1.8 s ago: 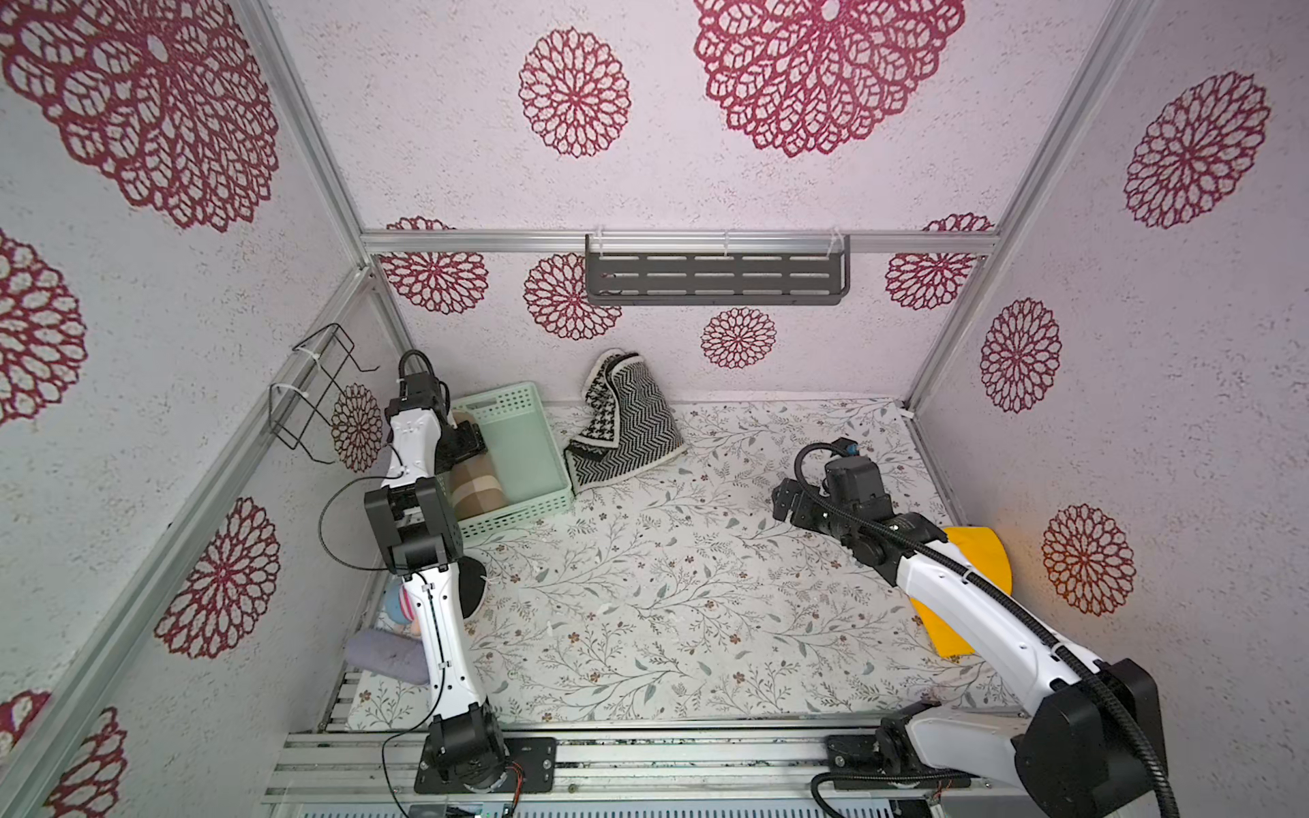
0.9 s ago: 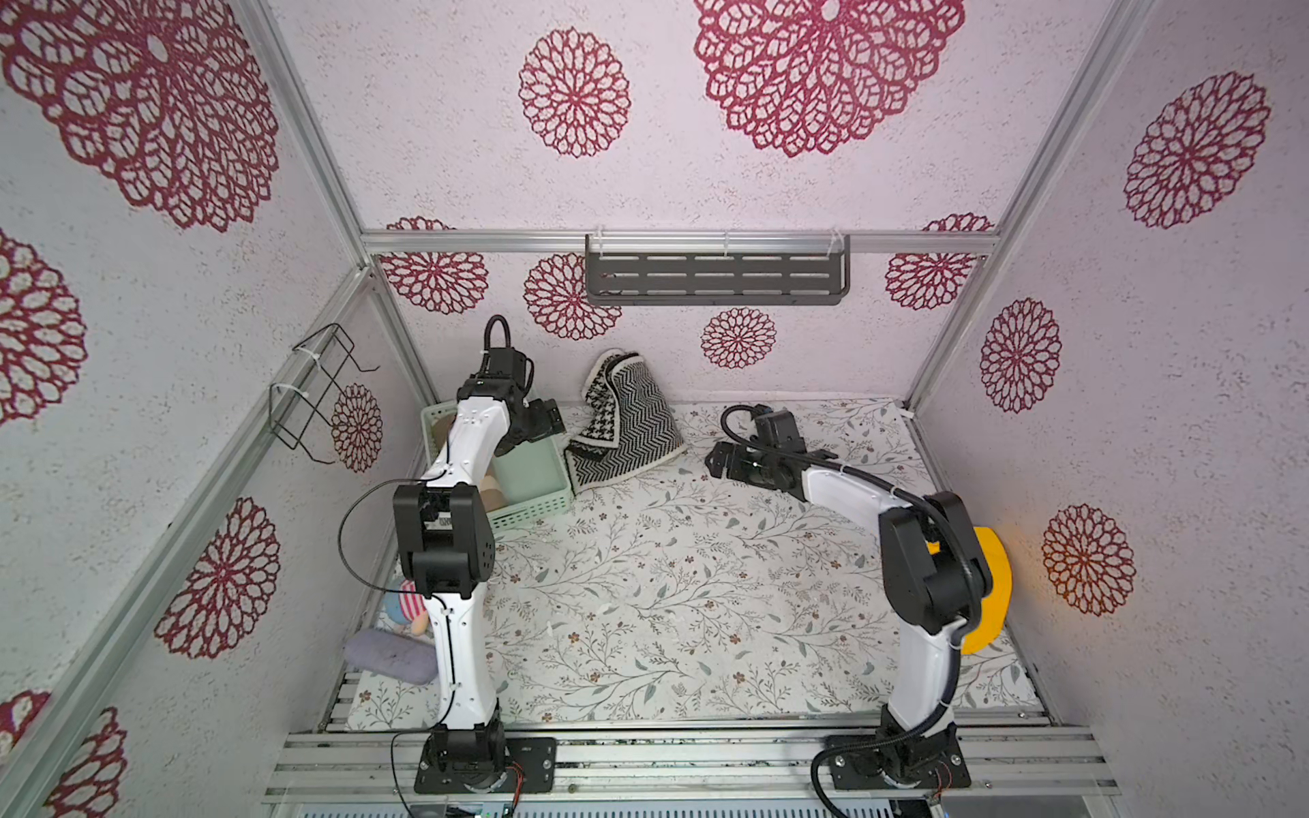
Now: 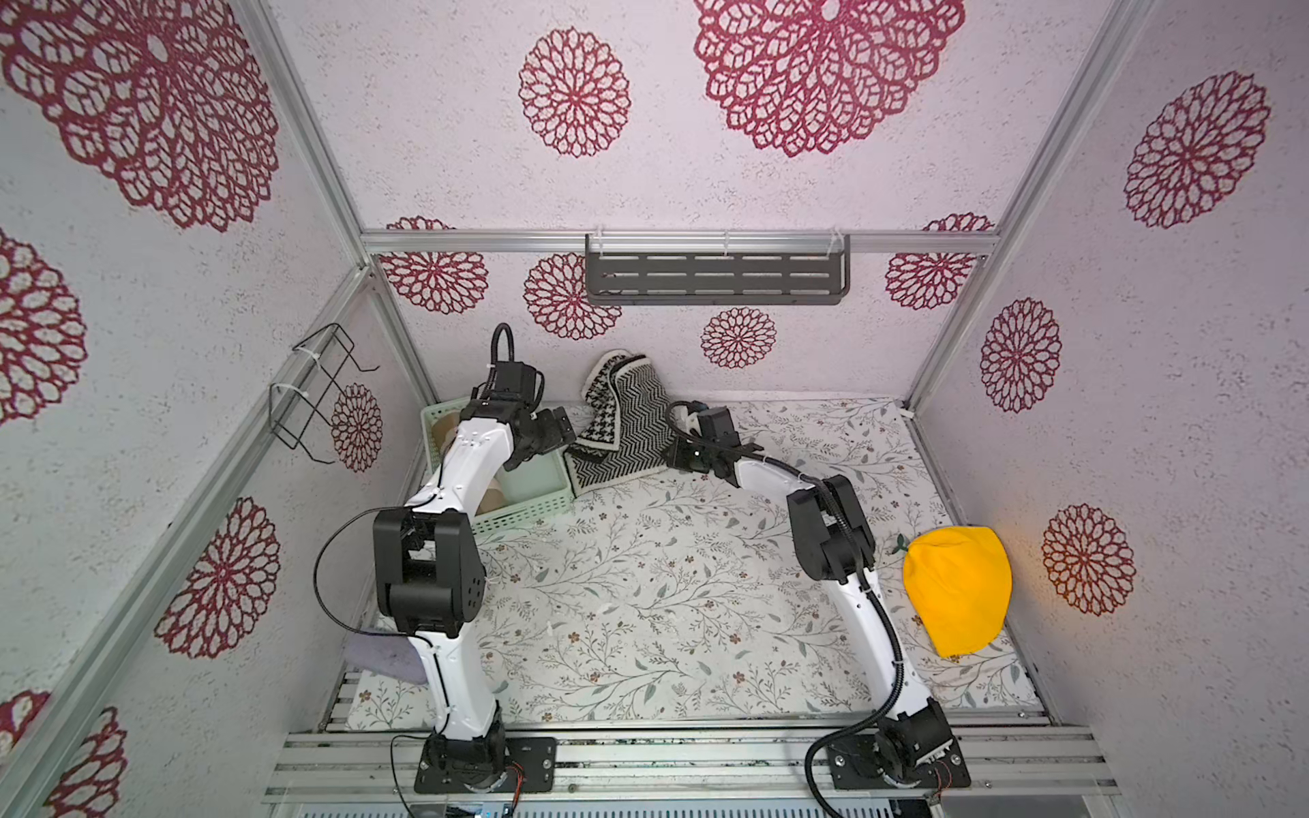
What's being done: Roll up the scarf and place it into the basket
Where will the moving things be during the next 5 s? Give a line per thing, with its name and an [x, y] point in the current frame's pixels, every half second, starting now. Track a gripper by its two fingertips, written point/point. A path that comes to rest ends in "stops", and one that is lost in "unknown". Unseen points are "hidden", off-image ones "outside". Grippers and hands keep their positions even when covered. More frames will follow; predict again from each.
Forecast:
black and white patterned scarf: [624, 425] [683, 481] [708, 511] [708, 510] [710, 490] [711, 494] [694, 511] [684, 520] [688, 528] [712, 538] [759, 537]
robot's left gripper: [526, 455]/[569, 434] [596, 456]/[642, 452] [646, 513]/[688, 529] [659, 519]/[679, 526] [677, 474]/[678, 475] [695, 486]/[696, 487] [682, 451]/[683, 452] [678, 457]/[680, 458] [676, 462]/[678, 464] [690, 492]/[692, 493] [687, 538]/[690, 541]
robot's right gripper: [663, 452]/[665, 452] [732, 520]/[734, 521] [764, 547]/[793, 558] [771, 524]/[809, 537] [789, 481]/[828, 495] [785, 447]/[823, 457] [778, 465]/[815, 474] [748, 484]/[779, 493] [673, 514]/[692, 515] [720, 501]/[740, 506] [820, 483]/[841, 494]

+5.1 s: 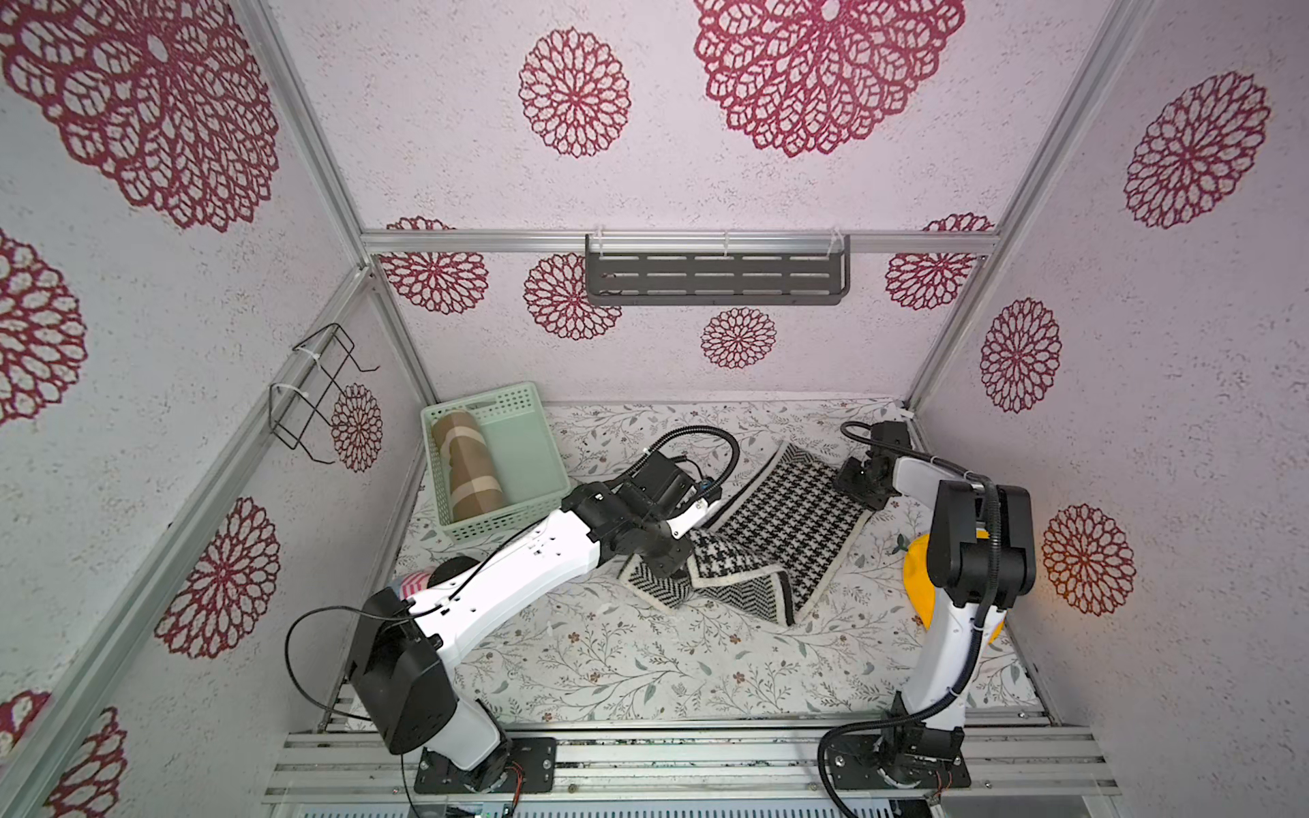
black and white patterned scarf: [767, 534] [776, 534] [777, 534] [777, 534] [777, 532] [762, 509] [748, 534] [733, 541] [732, 542] [755, 538] [770, 542]
robot's left gripper: [676, 543]/[687, 557] [665, 562]/[696, 599] [621, 573]/[670, 567] [672, 589]/[718, 567] [688, 555]/[690, 553] [668, 467]/[669, 466] [618, 632]/[651, 620] [563, 624]/[604, 593] [583, 627]/[617, 601] [600, 603]/[637, 577] [603, 594]/[641, 569]
robot's right gripper: [835, 483]/[855, 495] [855, 472]/[876, 487] [857, 482]/[883, 498] [854, 484]/[884, 500] [856, 486]/[885, 500] [867, 485]/[894, 497] [868, 492]/[895, 505] [867, 487]/[901, 502] [859, 488]/[887, 499] [902, 486]/[903, 487] [934, 487]/[936, 487]

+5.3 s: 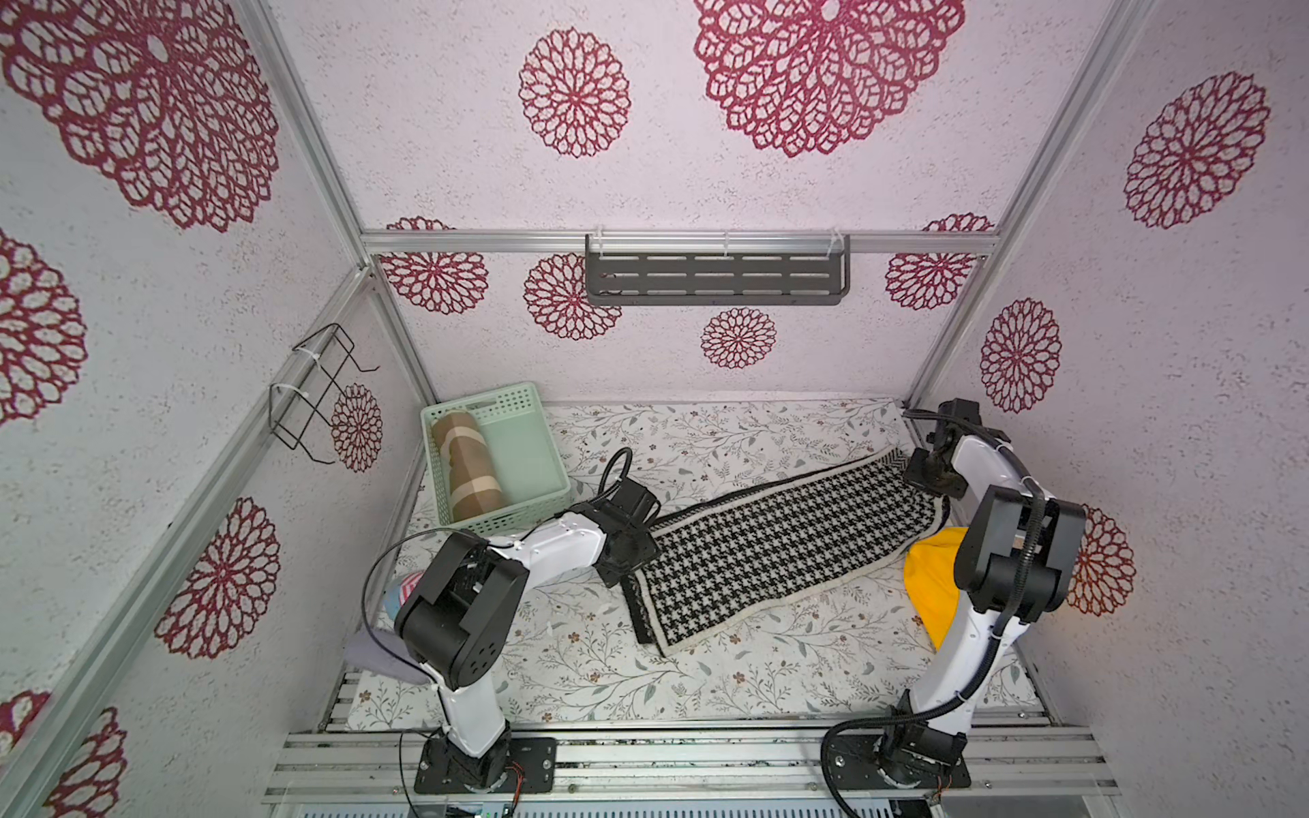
black and white patterned scarf: [777, 544] [759, 550] [732, 561] [721, 568] stops
robot's left gripper: [619, 573]/[649, 553] [626, 557]/[633, 552] [607, 554]/[638, 534] [591, 571]/[620, 548] [587, 566]/[615, 543] [585, 566]/[613, 543] [632, 581]/[657, 567] [640, 626]/[673, 614] [654, 625]/[655, 624] [664, 626]/[665, 626] [647, 650]/[667, 644]
robot's right gripper: [926, 486]/[928, 486] [847, 471]/[849, 471] [727, 504]/[729, 503] [682, 521]/[684, 521] [658, 538]/[660, 537] [635, 608]/[658, 598] [720, 544]/[747, 542] [794, 549]/[833, 557] [790, 546]/[828, 556] [787, 556]/[825, 565] [797, 565]/[820, 571]

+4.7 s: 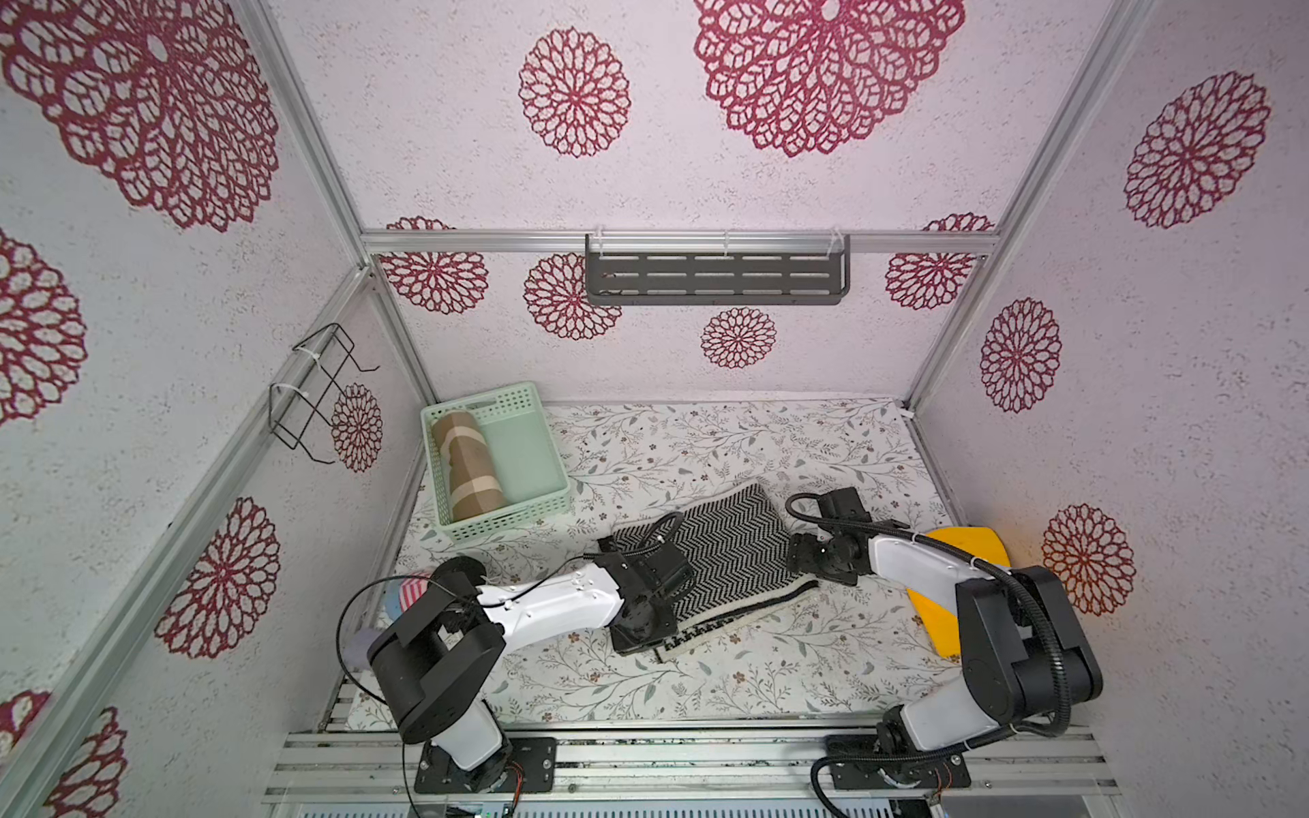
black and white patterned scarf: [718, 560] [720, 562] [718, 565] [707, 560] [695, 530] stops
robot's left gripper: [655, 644]/[656, 644] [635, 643]/[667, 634] [622, 579]/[648, 567] [626, 571]/[635, 565] [637, 483]/[645, 479] [641, 467]/[659, 461] [732, 550]/[765, 572] [737, 567]/[766, 593] [733, 578]/[760, 608] [709, 615]/[720, 627] [701, 632]/[703, 633]
robot's right gripper: [789, 561]/[826, 570] [797, 566]/[820, 572] [801, 579]/[824, 587] [787, 595]/[808, 605] [728, 607]/[753, 614] [767, 567]/[802, 575] [792, 543]/[825, 551] [787, 536]/[817, 544] [788, 543]/[815, 551] [775, 575]/[800, 584] [768, 582]/[793, 594]

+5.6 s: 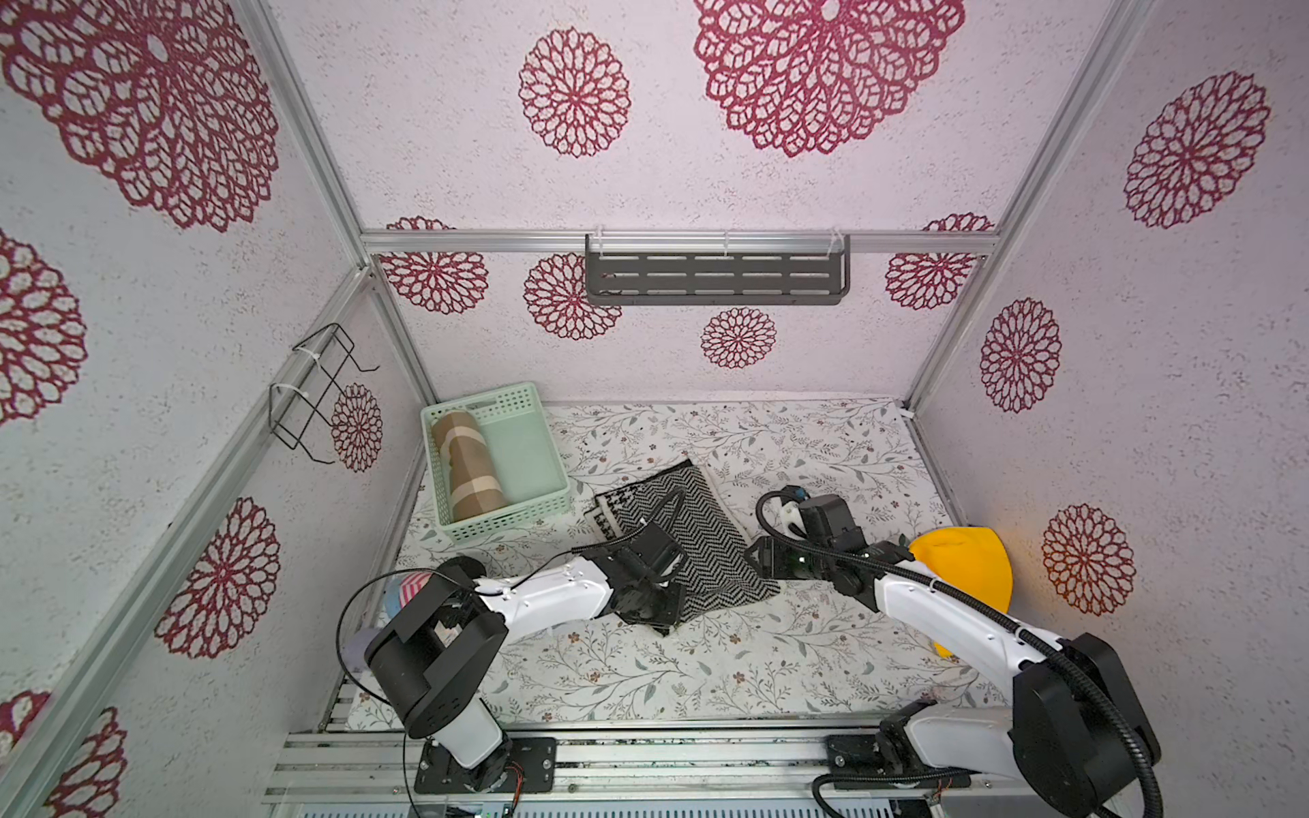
black and white patterned scarf: [685, 542] [668, 539] [659, 536] [657, 534] [657, 536] [661, 550] stops
robot's left gripper: [676, 618]/[678, 618] [651, 606]/[653, 606] [626, 599]/[627, 598] [621, 597]/[622, 596] [618, 597]/[620, 596] [601, 572]/[631, 572] [595, 600]/[635, 603] [583, 608]/[632, 608] [590, 611]/[617, 609] [597, 598]/[599, 597] [598, 594]/[600, 594]
robot's right gripper: [744, 556]/[768, 557] [703, 585]/[726, 572] [692, 602]/[715, 580] [680, 612]/[704, 578] [697, 600]/[698, 598] [692, 625]/[693, 624] [699, 613]/[700, 613] [699, 615]/[700, 616] [698, 611]/[699, 612] [699, 601]/[712, 603] [718, 608]/[735, 609]

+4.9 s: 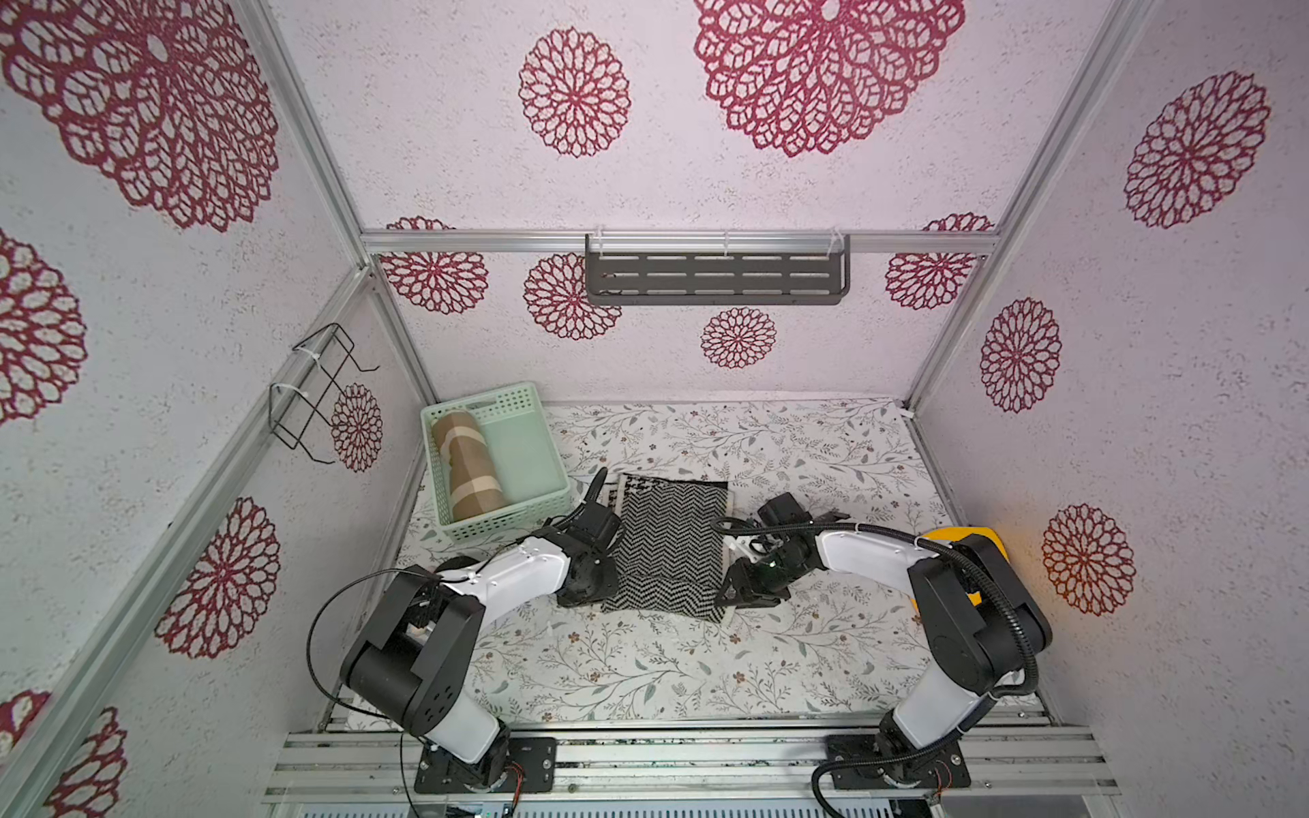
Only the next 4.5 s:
black and white patterned scarf: [667, 544] [667, 544] [668, 544] [669, 543] [664, 536] [672, 550] stops
robot's left gripper: [597, 595]/[599, 594] [598, 593]/[600, 593] [595, 591]/[597, 591] [596, 592]/[598, 592] [583, 583]/[610, 584] [573, 553]/[621, 558] [622, 558]/[662, 589] [627, 553]/[650, 569] [626, 562]/[627, 562] [627, 565]/[628, 565]
robot's right gripper: [716, 604]/[732, 606] [720, 607]/[742, 601] [687, 624]/[704, 600] [680, 627]/[691, 599] [687, 592]/[688, 591] [688, 612]/[690, 610] [702, 617]/[704, 617] [699, 609]/[701, 610] [693, 593]/[708, 597] [689, 613]/[721, 587]

